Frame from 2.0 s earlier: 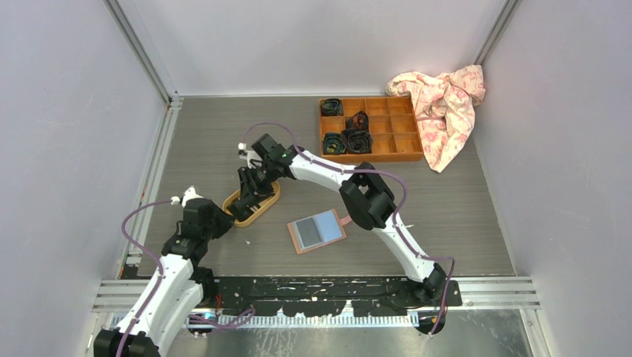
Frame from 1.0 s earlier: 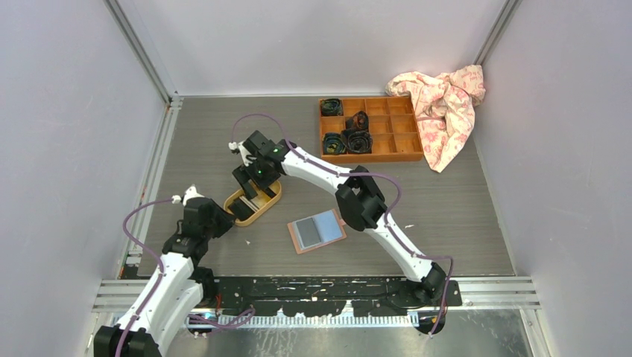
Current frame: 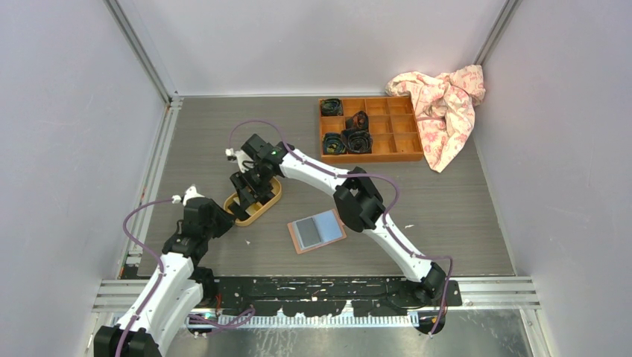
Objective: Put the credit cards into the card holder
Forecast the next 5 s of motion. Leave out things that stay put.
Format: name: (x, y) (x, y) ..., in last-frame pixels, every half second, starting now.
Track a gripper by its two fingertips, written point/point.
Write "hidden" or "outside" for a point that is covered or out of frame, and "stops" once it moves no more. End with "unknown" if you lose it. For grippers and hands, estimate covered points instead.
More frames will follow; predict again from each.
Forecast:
black credit card: (266, 195) (266, 195) (267, 194) (268, 193) (269, 192) (272, 191) (274, 189) stops
robot's right gripper: (242, 211)/(253, 203) (244, 204)/(252, 201) (248, 198)/(255, 198) (251, 194)/(258, 195) (253, 192)/(259, 194) (257, 187)/(263, 189) (261, 185)/(266, 186) (265, 183)/(269, 183) (269, 180)/(272, 180) (271, 179)/(274, 179) (277, 180)/(282, 179)

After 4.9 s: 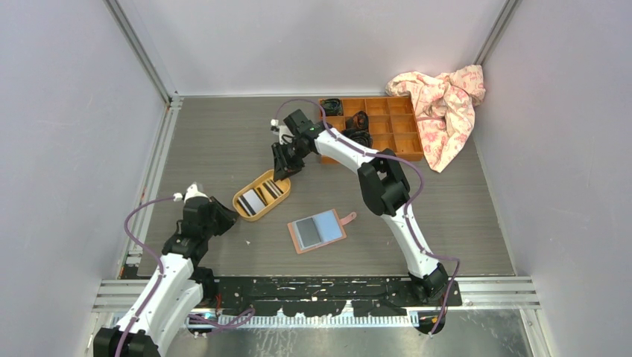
robot's right gripper: (276, 180)/(281, 179) (268, 185)/(280, 181) (259, 192)/(269, 189) (252, 197)/(260, 197) (253, 197)/(258, 198) (250, 200)/(257, 201) (246, 204)/(251, 204) (245, 205)/(250, 205) (243, 207)/(250, 207) (244, 208)/(249, 208) (252, 196)/(257, 197)

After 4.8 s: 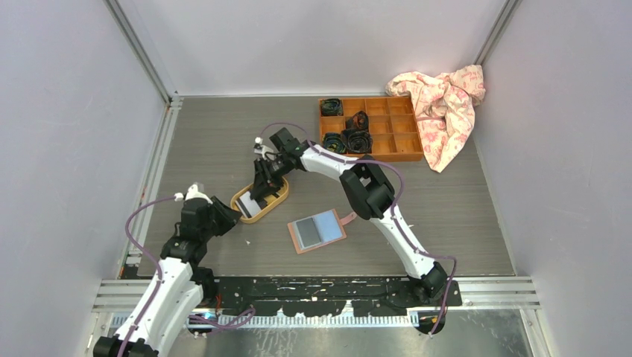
black credit card: (271, 192) (272, 190) (274, 187) (276, 184) (291, 182) (308, 178) (319, 168) (320, 167) (318, 177) (314, 190) (311, 204)
robot's left gripper: (236, 216)/(240, 213) (236, 217)/(240, 213) (237, 216)/(241, 212) (240, 212)/(252, 205) (264, 205)/(270, 205) (294, 215)/(300, 223) (294, 206)/(303, 210) (310, 198)/(318, 200) (312, 188)/(318, 189) (316, 187)/(317, 187) (308, 210)/(308, 210)
robot's right gripper: (251, 199)/(255, 200) (254, 198)/(257, 199) (263, 188)/(263, 188) (273, 180)/(273, 180) (293, 172)/(293, 172) (315, 176)/(315, 176) (325, 165)/(325, 166) (325, 164)/(325, 164) (322, 175)/(322, 175) (319, 181)/(320, 181) (331, 208)/(330, 185)

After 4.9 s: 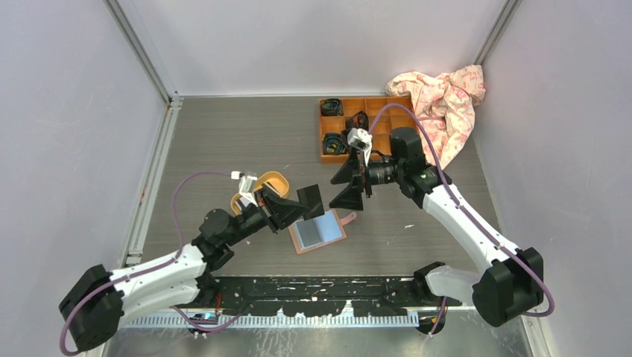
black credit card: (310, 201) (317, 224) (315, 223) (318, 225) (331, 225) (328, 222) (325, 221) (325, 222) (325, 223) (324, 227) (322, 229)
robot's left gripper: (309, 205)/(309, 205) (315, 226)/(315, 227) (313, 225)/(313, 226) (304, 218)/(310, 225) (277, 228)/(288, 231) (275, 239)/(287, 238) (281, 237)/(293, 235) (282, 237)/(293, 235) stops
robot's right gripper: (330, 203)/(331, 182) (323, 223)/(321, 209) (318, 214)/(317, 210) (319, 212)/(319, 212) (332, 215)/(332, 215) (330, 212)/(330, 212) (328, 211)/(328, 211) (326, 211)/(326, 211) (328, 213)/(328, 213) (326, 217)/(326, 217) (324, 219)/(324, 219)

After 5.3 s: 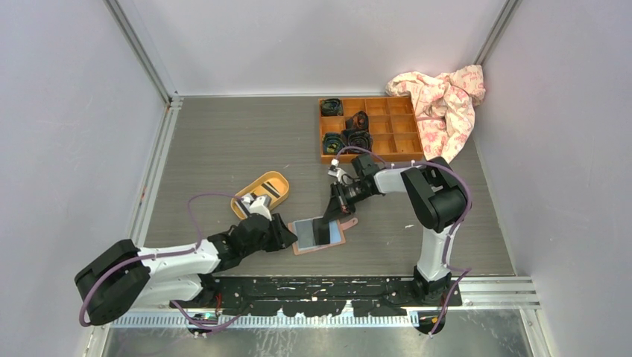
robot's left gripper: (288, 238)/(296, 237) (290, 238)/(297, 236) (292, 236)/(298, 235) (294, 236)/(300, 235) (294, 235)/(301, 234) (294, 235)/(300, 235) (296, 227)/(304, 227) (336, 233)/(342, 235) (329, 239)/(337, 241) (327, 236)/(335, 238) (321, 235)/(329, 237)

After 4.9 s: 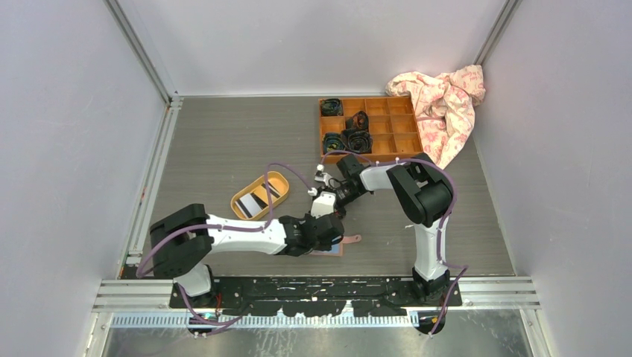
brown card holder with blue pockets: (318, 239) (319, 239) (319, 239) (318, 239) (319, 237) (319, 236) (320, 235) (320, 235) (322, 234) (324, 230) (327, 222)
robot's left gripper: (322, 236)/(330, 237) (319, 234)/(327, 236) (330, 236)/(335, 237) (322, 236)/(328, 238) (312, 232)/(319, 234) (295, 230)/(306, 235) (286, 231)/(294, 234) (283, 231)/(288, 233) (285, 235)/(290, 237) (297, 233)/(301, 235) (295, 238)/(300, 240)
robot's right gripper: (314, 226)/(317, 227) (314, 226)/(319, 227) (314, 226)/(319, 227) (314, 226)/(319, 227) (314, 225)/(320, 226) (318, 225)/(325, 225) (326, 219)/(332, 218) (325, 223)/(325, 222) (324, 236)/(324, 235) (322, 229)/(323, 229) (326, 218)/(327, 216)

